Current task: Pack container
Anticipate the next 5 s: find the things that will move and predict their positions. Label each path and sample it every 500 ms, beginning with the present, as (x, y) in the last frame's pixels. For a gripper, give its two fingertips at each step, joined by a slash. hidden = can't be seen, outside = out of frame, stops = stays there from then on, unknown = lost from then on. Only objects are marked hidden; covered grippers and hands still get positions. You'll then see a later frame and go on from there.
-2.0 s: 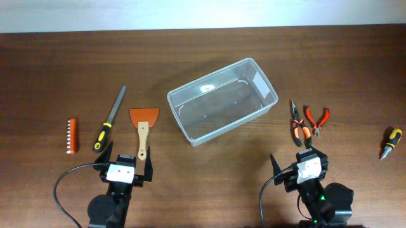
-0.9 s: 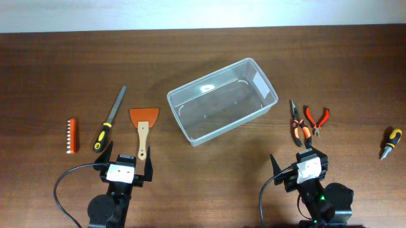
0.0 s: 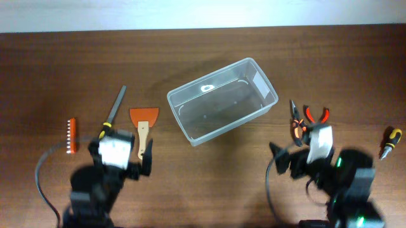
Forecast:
robot's left gripper: (115, 130)/(151, 139) (134, 82)/(167, 93) (196, 110)/(196, 110) (219, 139)/(219, 139) (213, 143)/(213, 143) (203, 140)/(203, 140) (178, 131)/(178, 131) (147, 116)/(161, 121) (132, 128)/(153, 132) (137, 138)/(157, 139) (138, 138)/(157, 138)
robot's right gripper: (272, 142)/(302, 132) (276, 78)/(306, 75) (273, 83)/(276, 83) (264, 92)/(264, 92) (261, 96)/(261, 96) (262, 107)/(262, 107) (252, 113)/(252, 113) (266, 78)/(268, 77) (348, 55)/(391, 69) (368, 65)/outside (358, 66)/(396, 84)

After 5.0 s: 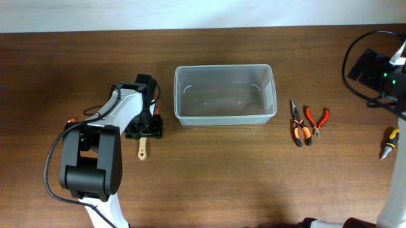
orange scraper with wooden handle: (144, 131) (144, 131) (141, 134) (140, 75) (213, 63) (215, 96) (211, 101) stops
robot's left gripper: (138, 138)/(157, 138) (136, 133)/(150, 132) (137, 135)/(144, 135) (136, 74)/(144, 75) (204, 60)/(209, 68) (214, 91)/(214, 98) (206, 83)/(211, 110) (132, 68)/(157, 91) (80, 116)/(107, 119) (97, 125)/(117, 130) (102, 128)/(115, 131)
robot's right gripper: (358, 66)/(396, 84) (352, 68)/(388, 84) stops

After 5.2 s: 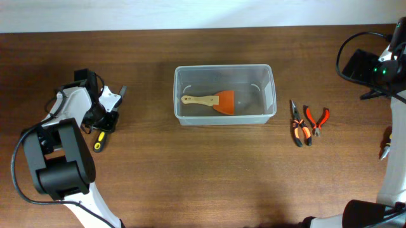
metal file with black and yellow handle: (110, 120) (111, 119) (118, 90) (174, 69) (233, 88) (229, 87) stops
robot's left gripper: (104, 128)/(114, 131) (106, 129)/(110, 131) (105, 103)/(109, 105) (175, 69)/(178, 73) (214, 82)/(214, 86) (212, 68)/(213, 83) (185, 65)/(197, 87) (76, 84)/(110, 92) (54, 132)/(83, 127) (66, 139)/(86, 135) (75, 137)/(79, 136)

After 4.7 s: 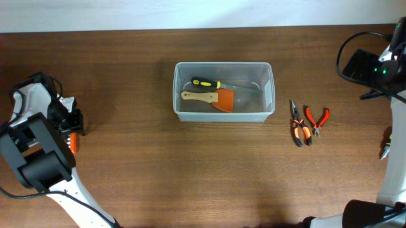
orange bit holder strip: (72, 136) (75, 134) (93, 94) hidden (244, 87) (247, 99) (247, 106) stops
robot's left gripper: (69, 138)/(84, 135) (75, 137)/(80, 136) (90, 99)/(94, 98) (195, 63)/(197, 67) (236, 87)/(236, 92) (246, 92)/(245, 104) (233, 48)/(242, 78) (90, 46)/(128, 59) (47, 61)/(86, 61) stops
robot's right gripper: (351, 68)/(386, 85) (351, 68)/(386, 85) (351, 68)/(386, 85) (351, 68)/(386, 85) (351, 68)/(386, 85) (351, 68)/(386, 85) (351, 68)/(386, 85) (351, 62)/(387, 79) (303, 113)/(327, 116) (286, 123)/(308, 119) (284, 124)/(306, 121)

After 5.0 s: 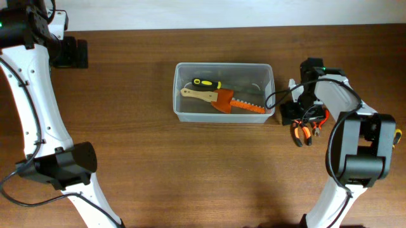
orange and black long-nose pliers: (300, 124) (301, 125) (302, 127) (303, 128) (303, 130) (300, 125) (289, 102) (261, 78) (232, 72) (215, 89) (206, 104)
robot's right gripper: (284, 124)/(306, 121) (284, 126)/(302, 124) (293, 129)/(308, 129) (296, 129)/(304, 129) (298, 125)/(305, 125) (299, 122)/(306, 123) (287, 101)/(292, 100) (257, 72)/(262, 70) (213, 62)/(215, 57) (203, 95)/(204, 90) (207, 99)/(211, 87)

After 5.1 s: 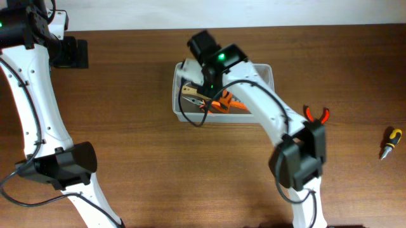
small red-handled cutters: (317, 120) (317, 120) (317, 120) (317, 120) (316, 120) (315, 119) (314, 119) (315, 119) (318, 113) (317, 104) (297, 64)
robot's right gripper: (208, 91)/(213, 78) (316, 56)/(343, 58) (313, 112)/(333, 121) (306, 130)/(323, 136) (302, 126)/(322, 131) (308, 129)/(316, 130) (310, 131)/(313, 132) (311, 133)/(311, 134) (315, 124)/(316, 124) (318, 120)/(318, 120) (294, 78)/(294, 78)

